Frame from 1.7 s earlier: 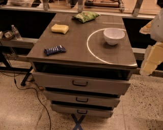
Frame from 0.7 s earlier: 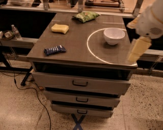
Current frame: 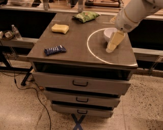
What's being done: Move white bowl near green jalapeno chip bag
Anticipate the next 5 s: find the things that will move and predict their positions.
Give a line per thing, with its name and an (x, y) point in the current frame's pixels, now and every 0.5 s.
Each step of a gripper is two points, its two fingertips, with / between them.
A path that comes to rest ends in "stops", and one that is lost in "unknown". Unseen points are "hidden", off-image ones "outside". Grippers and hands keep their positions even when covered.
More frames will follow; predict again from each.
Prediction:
white bowl: (114, 36) (114, 36) (114, 36) (114, 36) (114, 36) (114, 36) (114, 36) (114, 36) (114, 36) (114, 36) (109, 31)
robot gripper with yellow fingers: (109, 51)/(111, 21) (101, 48)/(103, 25) (97, 43)/(97, 31) (100, 38)/(100, 34) (100, 41)/(100, 30) (99, 45)/(102, 23) (103, 45)/(106, 18) (106, 49)/(110, 24) (108, 50)/(112, 29) (109, 46)/(111, 37) (106, 39)/(107, 35)

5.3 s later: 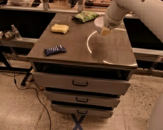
white bowl: (105, 25) (104, 23) (100, 14) (99, 15) (96, 19) (92, 20) (89, 20) (88, 19) (89, 20) stops
robot gripper with yellow fingers: (102, 34)/(104, 30) (101, 32)/(103, 28) (98, 23)/(99, 19) (97, 24)/(98, 20) (94, 27)/(95, 23) (90, 27)/(91, 24) (88, 28)/(89, 24) (87, 29)/(89, 22) (87, 30)/(89, 19) stops

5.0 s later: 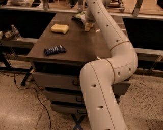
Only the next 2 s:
robot gripper with yellow fingers: (87, 30)/(89, 18) (87, 30)/(89, 18) (95, 25)/(97, 14) (106, 19)/(109, 8) (117, 13)/(121, 2)

